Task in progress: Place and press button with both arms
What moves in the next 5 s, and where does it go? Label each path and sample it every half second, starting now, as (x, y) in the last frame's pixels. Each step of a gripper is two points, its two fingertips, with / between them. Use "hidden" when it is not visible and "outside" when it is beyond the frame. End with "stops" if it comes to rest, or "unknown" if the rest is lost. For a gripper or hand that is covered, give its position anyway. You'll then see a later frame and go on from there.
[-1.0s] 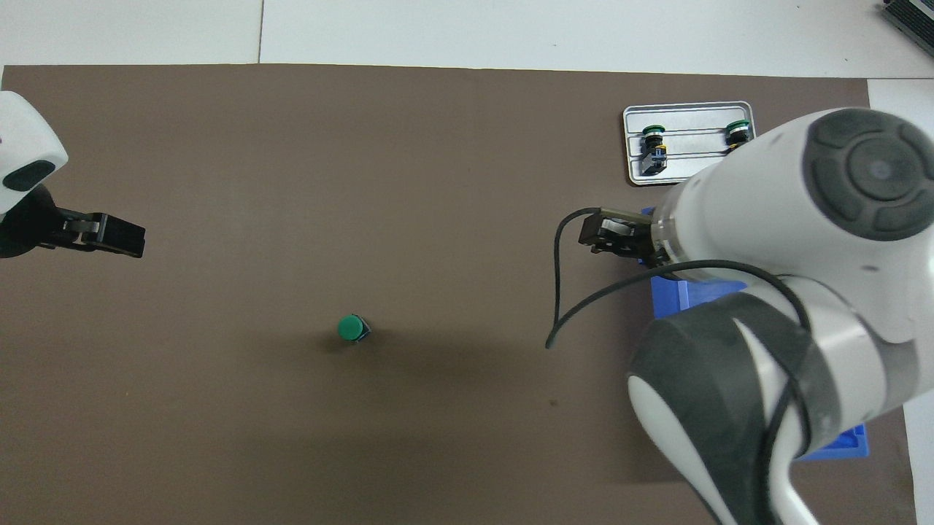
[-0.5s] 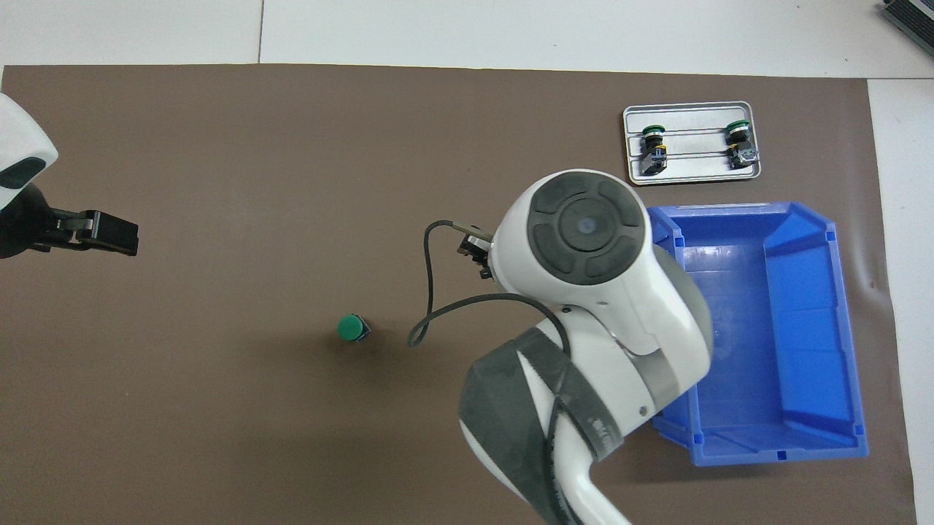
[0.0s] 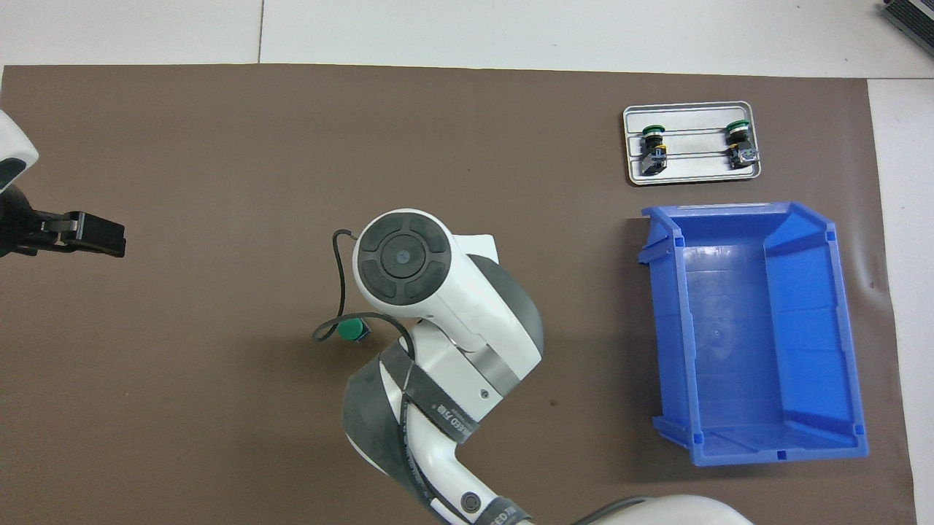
robot's right gripper: (449, 303)/(405, 270) (395, 327)/(358, 295) (377, 334)/(341, 304) (378, 344)/(344, 317) (370, 339)/(351, 324) (371, 329)/(355, 316) (440, 298)/(422, 284) (560, 289)/(539, 276) (701, 270)/(675, 263) (775, 241)/(749, 241) (743, 228)/(721, 231)

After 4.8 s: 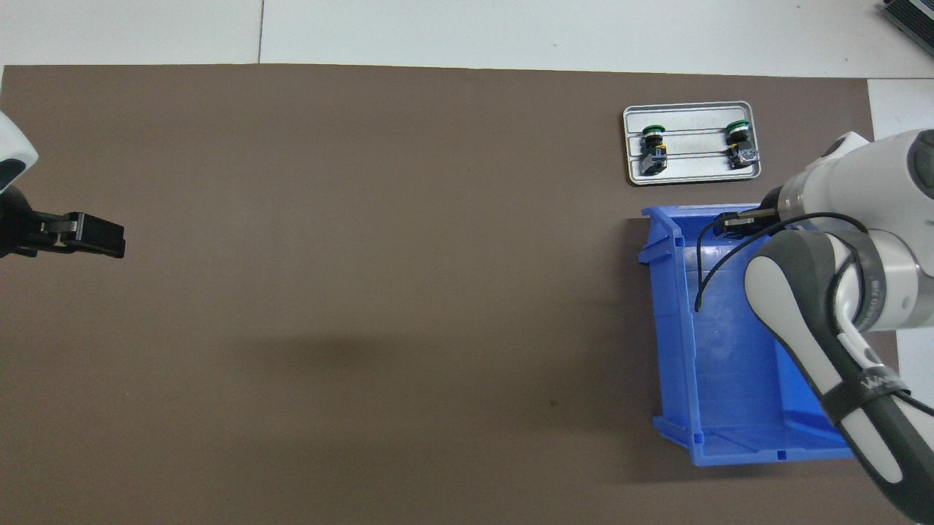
robot's right gripper: (753, 228)/(730, 230) (744, 232)/(723, 235) (742, 240)/(721, 243) (743, 239)/(711, 242) (764, 232)/(713, 234) (801, 232)/(740, 225) (866, 216)/(792, 205) (879, 234)/(800, 222) (876, 236)/(797, 223) (891, 240)/(809, 227) (891, 250)/(807, 238)

